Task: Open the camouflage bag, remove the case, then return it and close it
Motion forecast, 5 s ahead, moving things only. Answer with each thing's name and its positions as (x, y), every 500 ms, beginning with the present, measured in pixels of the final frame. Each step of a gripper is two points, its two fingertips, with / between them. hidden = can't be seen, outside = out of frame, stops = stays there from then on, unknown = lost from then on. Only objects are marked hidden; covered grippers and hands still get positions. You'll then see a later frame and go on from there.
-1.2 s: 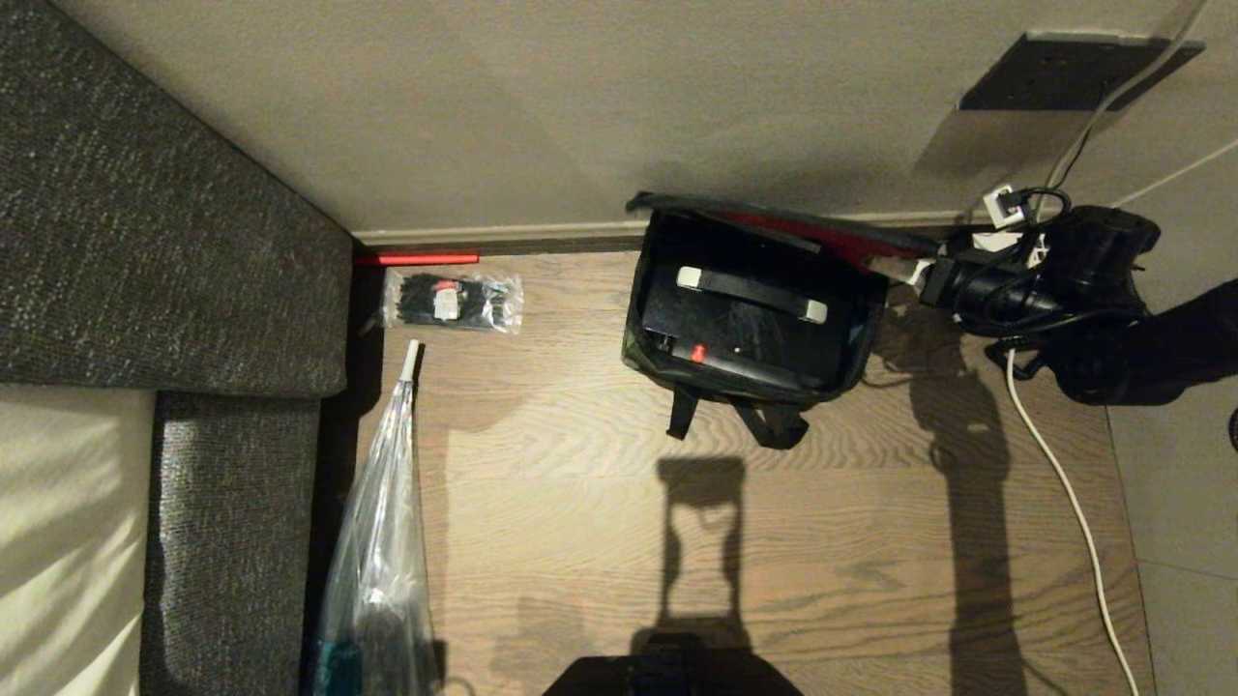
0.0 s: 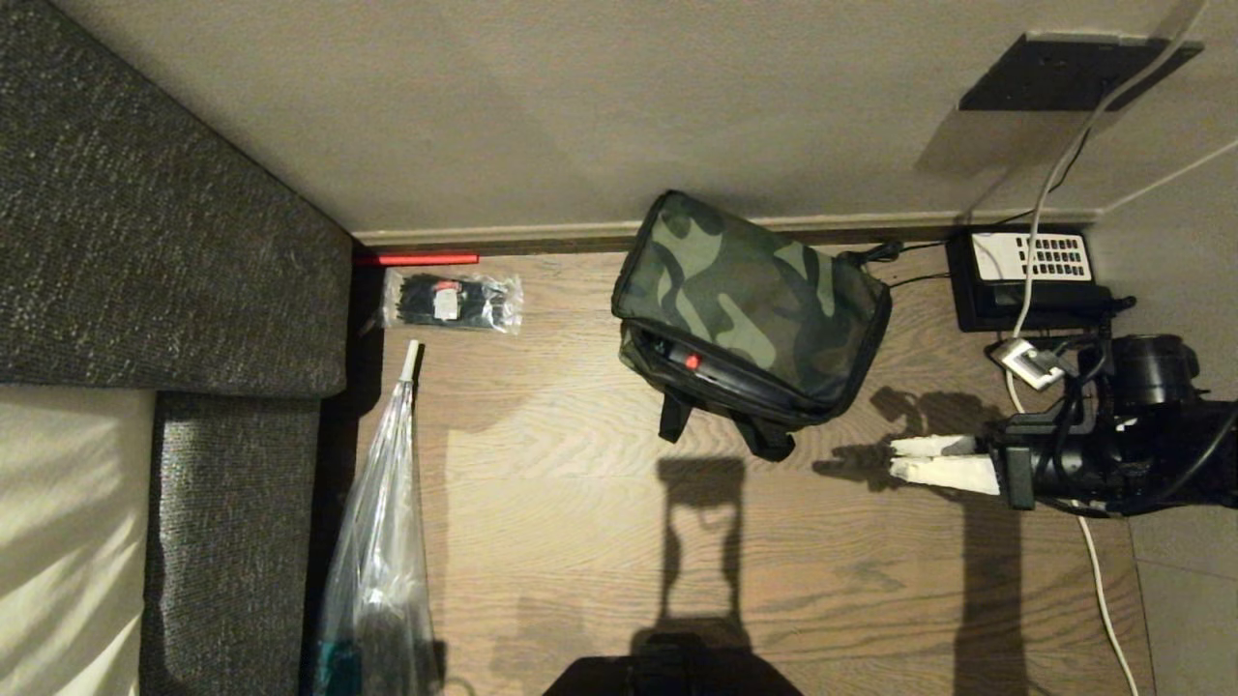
camouflage bag: (750, 317) (750, 317) (750, 317) (750, 317) (750, 317) (750, 317) (750, 317) (750, 317) (747, 321) (734, 354) (728, 383)
robot's right gripper: (895, 460)/(895, 432) (921, 360)/(917, 361) (971, 341)/(965, 363) (1100, 445)/(1101, 445) outside outside stops

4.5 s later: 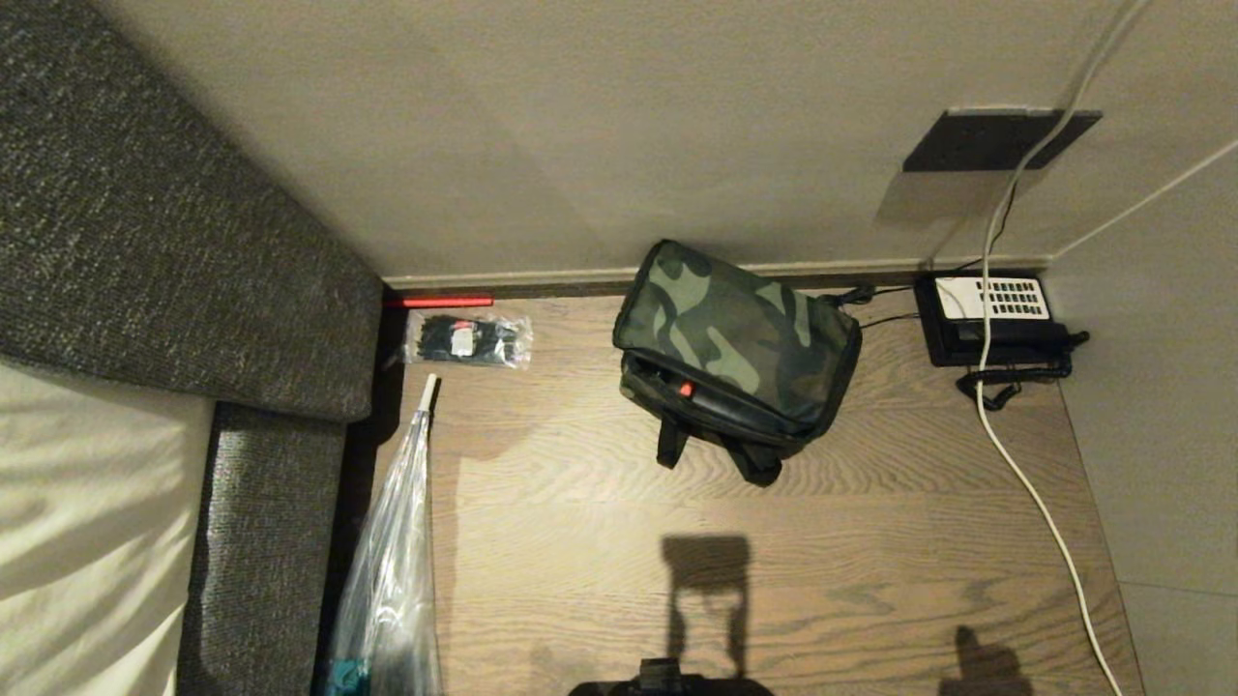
camouflage bag: (733, 356) (727, 385) (722, 414) (717, 443) (712, 472) (709, 501) (706, 531) (706, 564) (706, 576) stops

